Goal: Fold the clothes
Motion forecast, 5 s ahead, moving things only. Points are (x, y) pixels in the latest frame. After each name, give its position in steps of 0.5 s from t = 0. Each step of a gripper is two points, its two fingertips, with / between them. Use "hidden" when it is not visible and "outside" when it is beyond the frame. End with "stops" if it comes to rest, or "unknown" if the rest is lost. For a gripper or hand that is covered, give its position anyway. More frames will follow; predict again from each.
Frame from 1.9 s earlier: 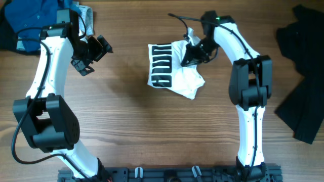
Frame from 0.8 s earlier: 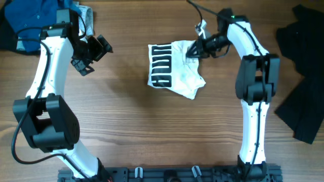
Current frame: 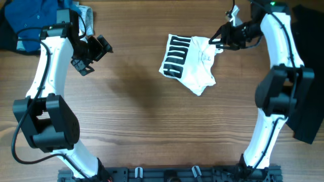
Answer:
white shirt with black lettering: (190, 62) (190, 62) (191, 62) (192, 62) (192, 62) (193, 62) (175, 52) (146, 41) (134, 38) (133, 38) (116, 33)
robot's left gripper: (94, 68)/(112, 52) (94, 68)/(112, 51) (94, 68)/(112, 51) (116, 52)/(134, 39) (158, 55)/(173, 47) (172, 62)/(181, 56) (170, 58)/(170, 58) (118, 46)/(118, 45) (115, 50)/(122, 32) (116, 43)/(117, 42) (116, 39)/(116, 39)
robot's right gripper: (210, 43)/(215, 46) (197, 70)/(198, 70) (216, 76)/(218, 77) (222, 40)/(242, 48) (220, 38)/(241, 46) stops

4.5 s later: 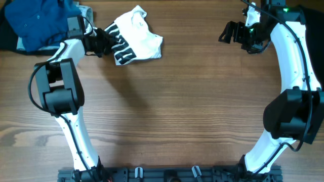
white shirt with black lettering: (134, 38) (117, 33) (99, 27) (81, 21) (65, 14) (52, 15) (45, 17) (43, 19) stops
robot's left gripper: (116, 44)/(117, 40) (116, 40)/(116, 40) (99, 18)/(99, 18) (60, 9)/(60, 9) outside outside outside outside (26, 15)/(26, 15) outside (47, 5)/(49, 3)
robot's right gripper: (220, 39)/(241, 46) (220, 38)/(241, 45) (220, 38)/(241, 46) (220, 40)/(241, 48) (220, 42)/(241, 50) (220, 44)/(241, 53) stops

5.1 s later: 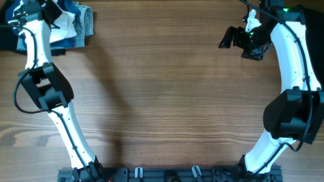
robot's left gripper: (49, 11)/(52, 8) (45, 10)/outside (43, 6)/outside (53, 51)/(87, 36) (92, 85)/(122, 78) (98, 100)/(124, 94) stops
robot's right gripper: (220, 46)/(241, 55) (220, 44)/(241, 53) (226, 26)/(248, 34) (238, 22)/(261, 29) (231, 44)/(253, 49) (250, 34)/(272, 48) (250, 30)/(271, 45) (249, 32)/(271, 46) (260, 36)/(288, 48) (249, 72)/(274, 77) (240, 85)/(267, 86)

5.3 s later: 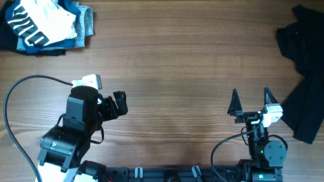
robot's left gripper: (99, 101)/(125, 95) (99, 101)/(125, 95) (99, 101)/(125, 95) (99, 101)/(125, 95) (87, 97)/(113, 92) (80, 96)/(106, 93) (78, 97)/(104, 94) (81, 98)/(106, 96) stops
robot's right gripper: (236, 90)/(265, 88) (231, 93)/(259, 92) stops

